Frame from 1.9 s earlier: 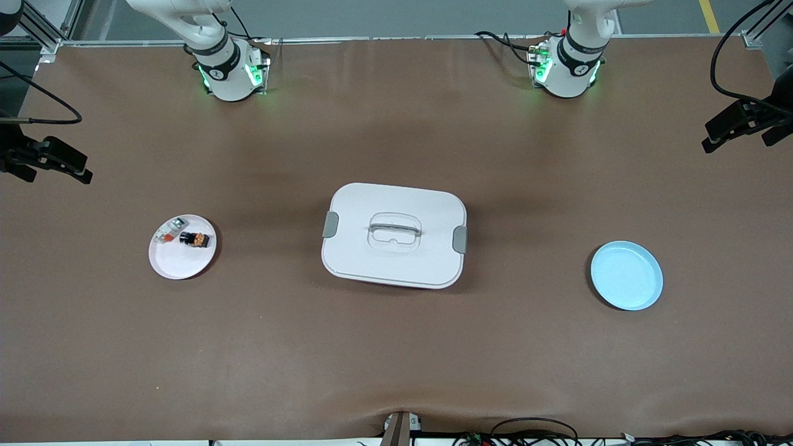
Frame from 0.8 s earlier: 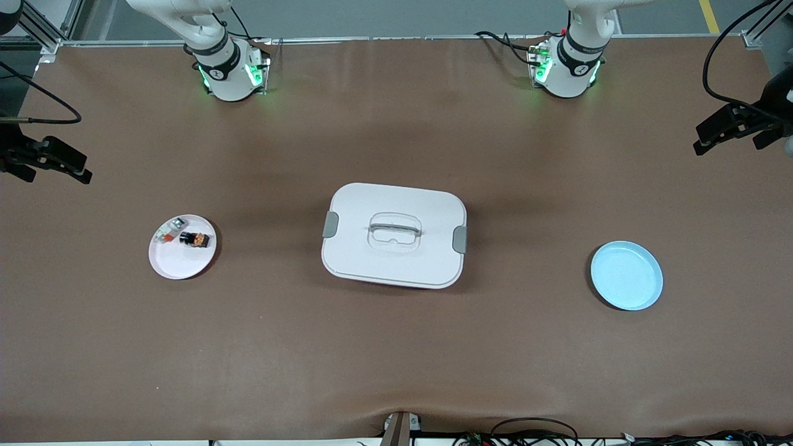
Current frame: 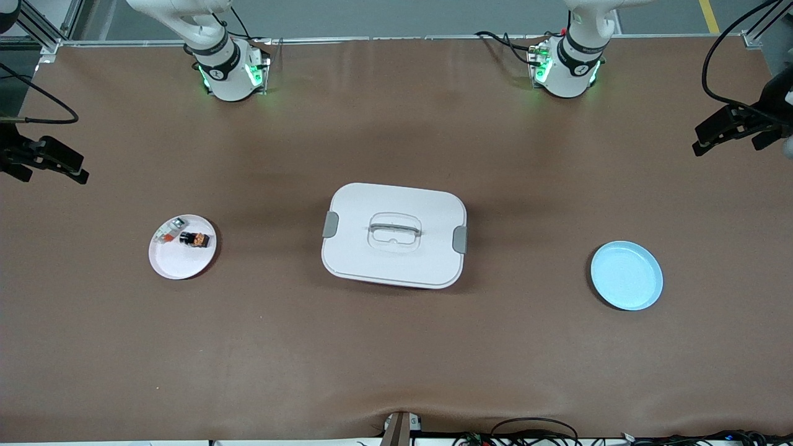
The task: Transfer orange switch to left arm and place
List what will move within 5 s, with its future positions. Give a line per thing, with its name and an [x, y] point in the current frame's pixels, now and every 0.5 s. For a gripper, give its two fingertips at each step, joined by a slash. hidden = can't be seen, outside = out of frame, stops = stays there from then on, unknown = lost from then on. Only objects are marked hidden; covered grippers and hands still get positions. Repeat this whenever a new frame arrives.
robot's right gripper: [32, 177]/[84, 179] [47, 187]/[97, 189] [93, 224]/[136, 226] [133, 230]/[170, 231] [146, 230]/[181, 232] [161, 239]/[194, 241] [166, 239]/[198, 243] [171, 237]/[202, 240] [176, 236]/[207, 240] stops

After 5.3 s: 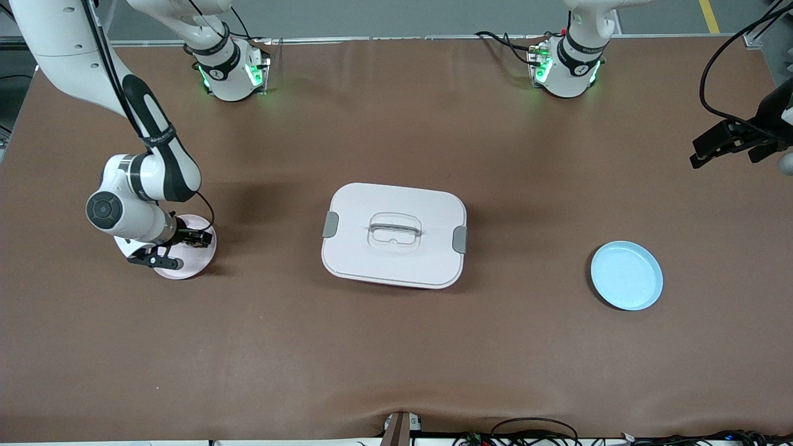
black and orange switch: [197, 239] [197, 239] [177, 230] [193, 212] [241, 194] [318, 172] [369, 168] [399, 169] [414, 171] stops
robot's left gripper: [695, 164]/[748, 159] [687, 163]/[741, 158] [673, 161]/[727, 159] [663, 160]/[717, 159] [655, 158]/[709, 158] [634, 165]/[686, 167] [556, 166]/[603, 172] [493, 160]/[531, 169] [443, 147]/[476, 160] [429, 148]/[451, 160] [411, 157]/[432, 168]
robot's right gripper: [183, 237]/[206, 240] [182, 238]/[205, 242] [157, 230]/[183, 233] [157, 211]/[187, 215] [230, 184]/[258, 195] [309, 155]/[333, 173] [360, 151]/[380, 173] [391, 148]/[407, 173] [408, 151]/[423, 176] stops

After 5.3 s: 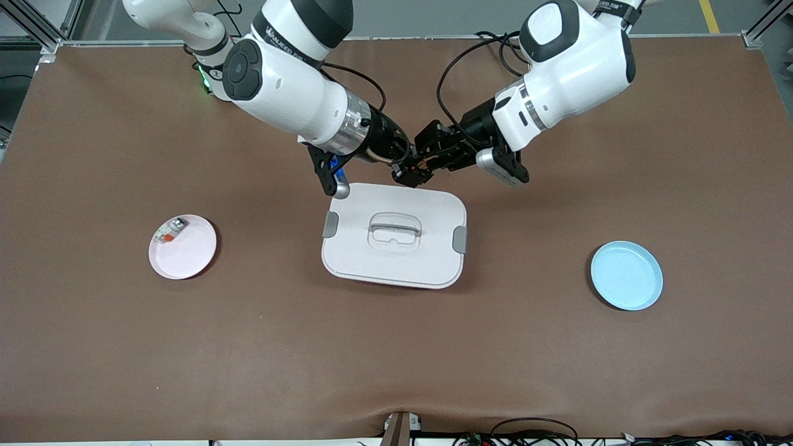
black and orange switch: [418, 170] [418, 171] [422, 173] [469, 201] [531, 228] [583, 241] [610, 244] [631, 249] [636, 255] [630, 266] [626, 274]
robot's left gripper: [405, 162]/[421, 170] [407, 165]/[418, 171] [410, 167]/[421, 173] [449, 195]/[461, 200] [527, 227]/[540, 230] [576, 236]/[592, 239] [612, 241]/[628, 247] [628, 241]/[642, 250] [635, 245]/[644, 257] [637, 258]/[643, 270] [628, 269]/[632, 282]
robot's right gripper: [413, 152]/[428, 177] [413, 152]/[427, 178] [413, 153]/[428, 179] [405, 152]/[424, 186] [329, 160]/[356, 188] [256, 178]/[291, 196] [218, 182]/[260, 190] [151, 185]/[195, 188] [121, 182]/[165, 185] [87, 175]/[133, 179] [76, 167]/[123, 171]

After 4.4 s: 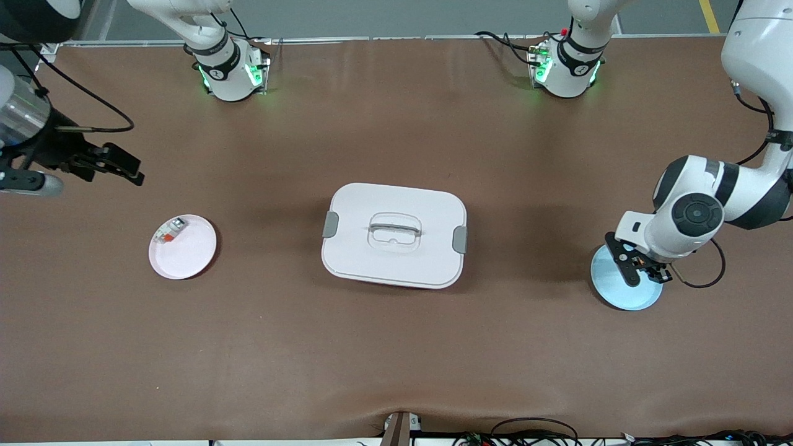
robot's left gripper: [637, 257]/[644, 269] [630, 268]/[634, 281] [628, 270]/[631, 282] [626, 269]/[629, 281] [627, 269]/[634, 292] [637, 271]/[662, 304] [653, 272]/[692, 300] [656, 271]/[704, 286] [665, 253]/[717, 257] [675, 228]/[729, 230] [677, 212]/[733, 214]
robot's right gripper: [94, 177]/[139, 181] [77, 167]/[124, 172] [74, 167]/[121, 170] [70, 168]/[118, 170] [72, 168]/[120, 170] [74, 168]/[122, 169] [74, 168]/[124, 169] [68, 167]/[118, 168] [61, 166]/[112, 168] [52, 161]/[103, 163] [48, 160]/[99, 163]

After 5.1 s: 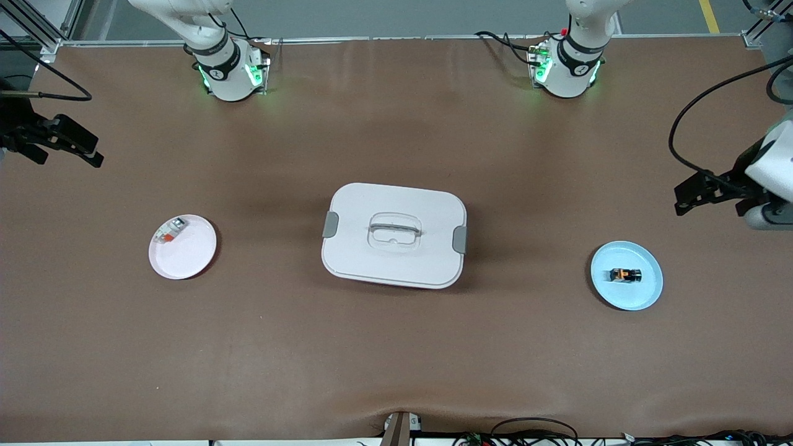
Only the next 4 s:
robot's left gripper: [681, 210]/[737, 210] [718, 174]/[773, 168] [726, 138]/[782, 131] [711, 130]/[766, 124] [687, 138]/[740, 135] [677, 135]/[729, 132] stops

